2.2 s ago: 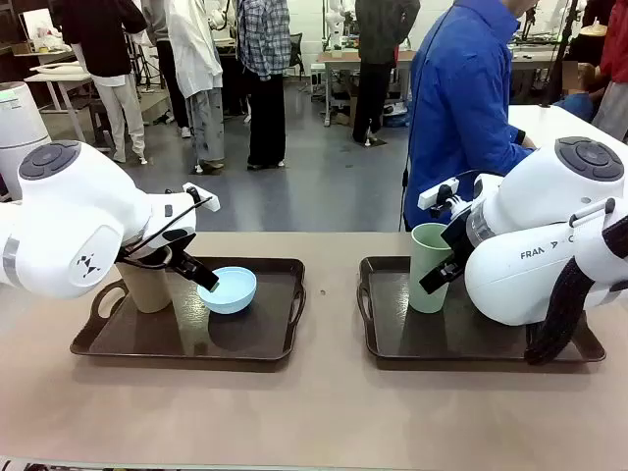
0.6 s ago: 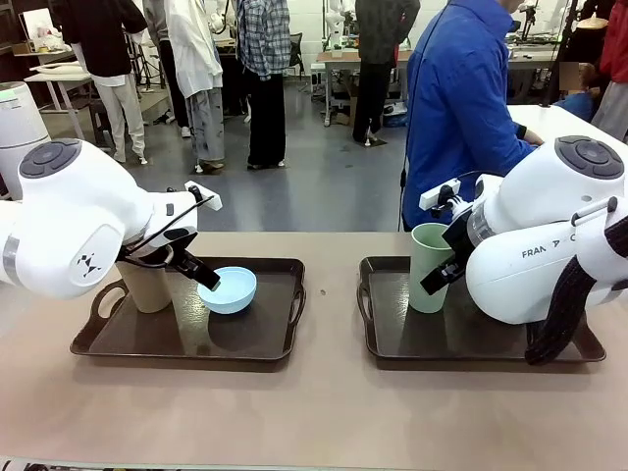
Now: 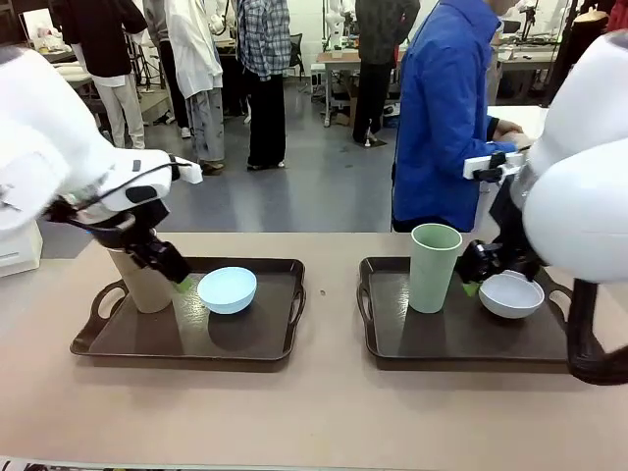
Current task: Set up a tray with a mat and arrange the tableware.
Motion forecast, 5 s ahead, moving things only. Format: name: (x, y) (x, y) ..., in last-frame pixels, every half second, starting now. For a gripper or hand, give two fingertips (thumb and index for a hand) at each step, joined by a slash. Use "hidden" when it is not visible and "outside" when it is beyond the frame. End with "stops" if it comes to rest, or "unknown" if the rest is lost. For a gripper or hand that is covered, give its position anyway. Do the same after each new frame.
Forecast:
beige cloth mat: (520, 146) (505, 161) (481, 174) (422, 179) (368, 175) (316, 169) (260, 164) (241, 180) (231, 193) (218, 201) (200, 207)
hand on the left: (526, 149)/(530, 155) (503, 158)/(504, 167) (470, 167)/(469, 177) (404, 168)/(402, 178) (346, 158)/(339, 164) (306, 149)/(299, 152) (250, 146)/(243, 149) (226, 163)/(217, 164) (208, 176)/(197, 178) (191, 184)/(180, 187) (172, 190)/(161, 193)
hand on the right: (516, 131)/(523, 132) (506, 143)/(514, 147) (488, 155)/(496, 161) (437, 162)/(444, 168) (390, 165)/(399, 174) (331, 163)/(337, 172) (279, 156)/(285, 166) (262, 170)/(271, 181) (258, 181)/(268, 192) (249, 188)/(259, 197) (233, 193)/(243, 202)
robot's left gripper: (187, 285)/(151, 262) (149, 271)/(120, 270) (55, 225)/(49, 252) (27, 231)/(23, 270) (51, 230)/(42, 269) (46, 243)/(30, 276) (43, 243)/(25, 274) stops
robot's right gripper: (522, 277)/(469, 290) (567, 264)/(514, 253) outside/(626, 195) outside outside outside outside stops

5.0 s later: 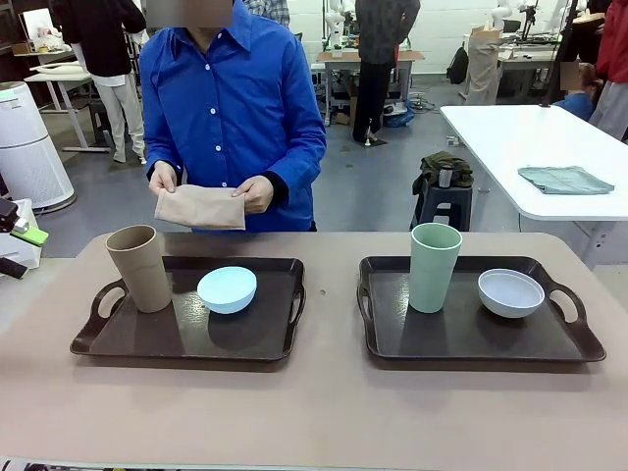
beige cloth mat: (200, 207) (201, 207) (216, 203) (221, 197) (231, 184) (241, 179) (250, 186) (252, 188) (252, 189) (250, 187) (235, 191)
hand on the left: (172, 190)/(161, 193) (172, 190)/(162, 193) (188, 187)/(178, 191) (203, 176)/(196, 181) (230, 150)/(223, 158) (230, 151)/(221, 158) (233, 148)/(226, 162) (235, 145)/(230, 162) (237, 144)/(234, 160) (222, 150)/(230, 165) (182, 153)/(172, 161)
hand on the right: (233, 193)/(243, 202) (234, 193)/(245, 202) (252, 188)/(260, 197) (253, 179)/(256, 192) (245, 174)/(245, 191) (240, 151)/(243, 161) (244, 146)/(242, 154) (241, 146)/(238, 155) (237, 147)/(234, 156) (250, 146)/(248, 155) (285, 152)/(291, 160)
robot's left gripper: (43, 244)/(25, 274) (43, 244)/(25, 274) (43, 244)/(25, 274) (43, 243)/(28, 273) (20, 188)/(7, 196) (26, 186)/(13, 164) (21, 230)/(20, 213) (34, 217)/(30, 197) (52, 222)/(65, 201) (60, 242)/(86, 217) (91, 249)/(114, 224)
robot's right gripper: outside outside outside outside/(626, 234) (589, 174)/(554, 132) (467, 155)/(414, 129) (413, 157)/(352, 140) (410, 156)/(350, 140) (344, 197)/(291, 182) (303, 235)/(253, 224) (294, 251)/(248, 240)

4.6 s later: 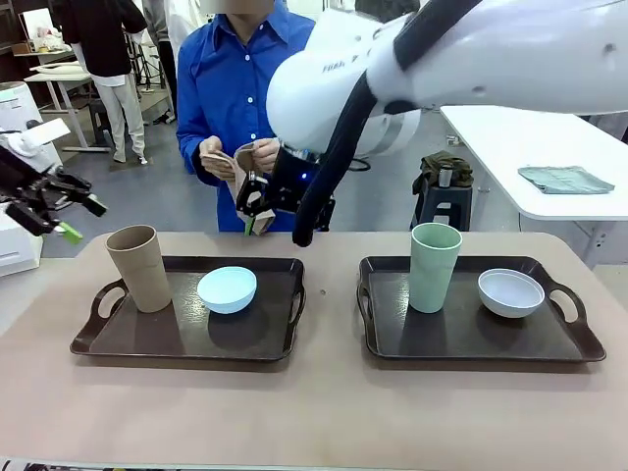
beige cloth mat: (249, 186) (232, 192) (223, 180) (224, 171) (236, 169) (237, 170) (238, 172) (247, 176) (272, 184) (272, 183) (267, 181)
hand on the left: (218, 151)/(229, 166) (173, 153)/(158, 160) (165, 111)/(152, 115) (186, 83)/(185, 92) (236, 79)/(256, 101) (224, 86)/(239, 104) (211, 93)/(222, 108) (205, 107)/(208, 118) (222, 127)/(218, 136) (234, 122)/(236, 133) (235, 124)/(237, 134)
hand on the right: (253, 145)/(252, 154) (293, 154)/(300, 162) outside outside (261, 117)/(261, 126) outside outside outside outside outside (276, 124)/(273, 132)
robot's left gripper: (76, 241)/(100, 215) (87, 248)/(110, 224) (86, 241)/(108, 218) (84, 247)/(107, 223) (83, 258)/(105, 234) (89, 269)/(117, 248) (97, 274)/(125, 253) (109, 276)/(133, 252) (120, 280)/(145, 255) (130, 282)/(155, 258) (151, 281)/(157, 274)
robot's right gripper: (299, 242)/(250, 231) (295, 249)/(249, 237) (295, 246)/(249, 234) (295, 254)/(249, 241) (288, 277)/(242, 266) (274, 289)/(228, 282) (276, 289)/(231, 283) (279, 292)/(236, 287) (282, 288)/(239, 284) (279, 285)/(236, 283) (271, 290)/(241, 289)

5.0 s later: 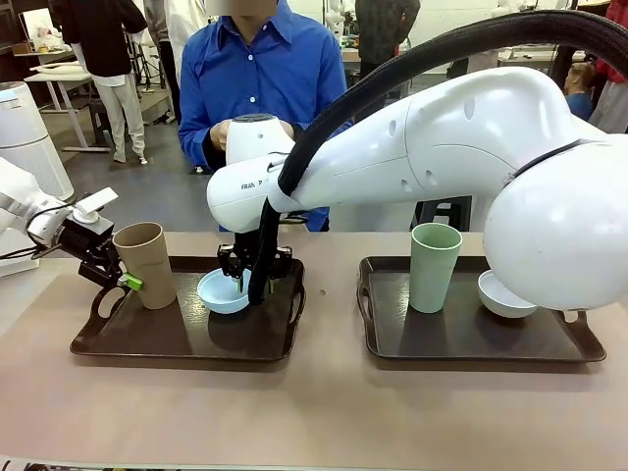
brown cup: (147, 266) (148, 266) (148, 264) (122, 235) (96, 206) (71, 178) stops
light blue bowl: (227, 289) (230, 285) (229, 283) (220, 261) (212, 240) (204, 219) stops
beige cloth mat: (267, 181) (267, 181) (267, 183) (245, 185) (223, 188) (201, 191) (195, 244) (190, 297) (186, 328) stops
hand on the left: (235, 124)/(237, 134) (235, 125)/(237, 135) (229, 133)/(228, 142) (185, 133)/(182, 142) (142, 133)/(137, 142) (98, 133)/(91, 142) (92, 194)/(82, 208) (87, 255)/(72, 273) (109, 270)/(97, 287) (139, 250)/(133, 259) outside
hand on the right: (276, 124)/(273, 132) (276, 126)/(273, 134) (286, 129)/(283, 137) (288, 136)/(287, 145) (289, 143)/(291, 152) (290, 150)/(295, 160) (291, 201)/(300, 214) (292, 253)/(304, 268) (294, 267)/(306, 285) (299, 253)/(305, 264) (313, 222)/(312, 232)
robot's left gripper: (151, 281)/(157, 274) (144, 284)/(158, 268) (141, 285)/(159, 264) (120, 272)/(141, 250) (85, 227)/(109, 200) (67, 209)/(92, 178) stops
robot's right gripper: (271, 290)/(241, 289) (259, 291)/(252, 291) (255, 287)/(253, 287) (252, 261)/(249, 261) (247, 224)/(245, 224) stops

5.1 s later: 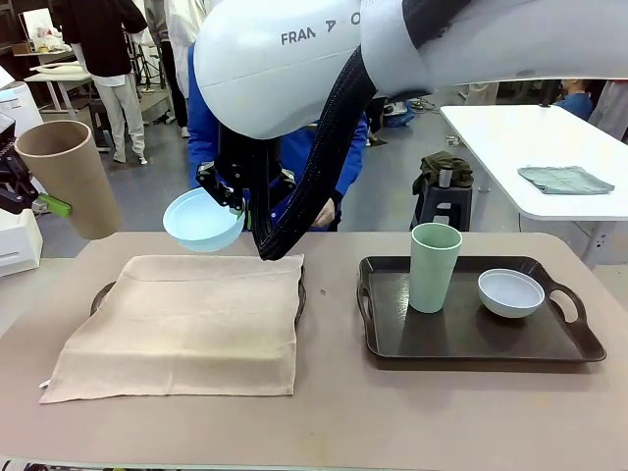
brown cup: (73, 181) (83, 199) (116, 241) (139, 248) (151, 251) (154, 260) (152, 263) stops
light blue bowl: (203, 220) (214, 226) (236, 253) (241, 268) (250, 273) (253, 279) (246, 284) stops
hand on the left: outside outside (214, 231)/(207, 242) (205, 234)/(198, 244) (206, 236)/(200, 246) (220, 239)/(213, 248) (247, 241)/(240, 250) (308, 238)/(303, 247) (373, 234)/(371, 243) (479, 199)/(480, 208) (538, 167)/(539, 179)
hand on the right: (316, 215)/(314, 225) (349, 227)/(354, 239) (341, 229)/(346, 239) (341, 229)/(347, 240) (345, 229)/(351, 240) (355, 224)/(361, 234) (363, 215)/(367, 222) outside outside outside outside
robot's left gripper: (70, 211)/(96, 181) (77, 228)/(103, 198) (107, 269)/(132, 243) (138, 272)/(152, 248) (148, 274)/(161, 250) (151, 283)/(164, 259) (149, 284)/(162, 260) (144, 286)/(161, 259) (126, 298)/(145, 271) (88, 284)/(105, 260) (41, 278)/(52, 260)
robot's right gripper: (245, 226)/(241, 225) (254, 230)/(251, 230) (271, 261)/(268, 261) (270, 273)/(267, 273) (279, 278)/(277, 278) (281, 283)/(279, 283) (273, 291)/(268, 290) (290, 289)/(254, 284) (298, 261)/(254, 260) (321, 268)/(271, 265) (361, 253)/(302, 253)

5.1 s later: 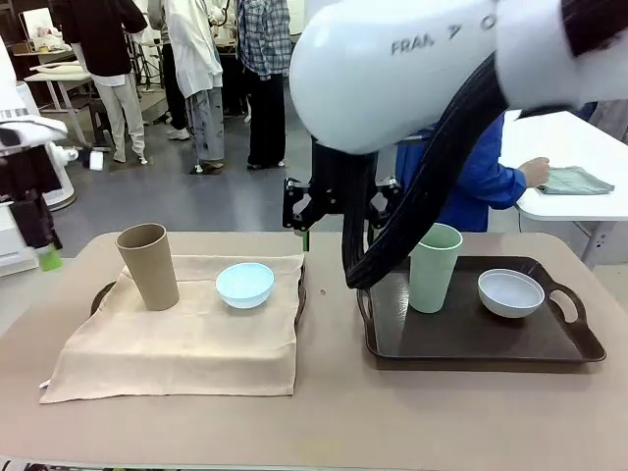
teal cloth mat: (565, 180) (565, 180) (567, 178) (556, 172) (527, 167) (496, 171) (466, 176) (436, 184) (424, 192) (427, 193) (437, 190)
hand on the left: (547, 161)/(548, 174) (578, 160)/(579, 168) (584, 157)/(584, 166) (573, 139)/(571, 150) (540, 132)/(536, 143) (493, 142)/(488, 153) (447, 153)/(440, 162) (397, 166)/(392, 174) (398, 161)/(394, 171) (408, 155)/(405, 166) (415, 151)/(413, 162)
hand on the right: outside outside outside outside (533, 128)/(542, 132) (514, 133)/(522, 136) (494, 138)/(502, 139) (486, 146)/(495, 149) (471, 159)/(479, 165) (471, 163)/(477, 171) (481, 161)/(487, 169)
robot's left gripper: (51, 269)/(56, 252) (109, 222)/(82, 199) (107, 231)/(81, 211) (110, 228)/(82, 205) (113, 231)/(81, 210) (128, 245)/(81, 243) (127, 208)/(86, 224) (90, 187)/(63, 223) (82, 191)/(55, 228) (75, 188)/(51, 230) (40, 193)/(25, 248)
robot's right gripper: (368, 247)/(307, 248) (380, 236)/(315, 240) (381, 235)/(316, 239) (381, 235)/(316, 239) (384, 234)/(319, 238) (466, 225)/(407, 221) (560, 220)/(506, 195) (626, 242)/(586, 196) outside/(602, 201) outside outside

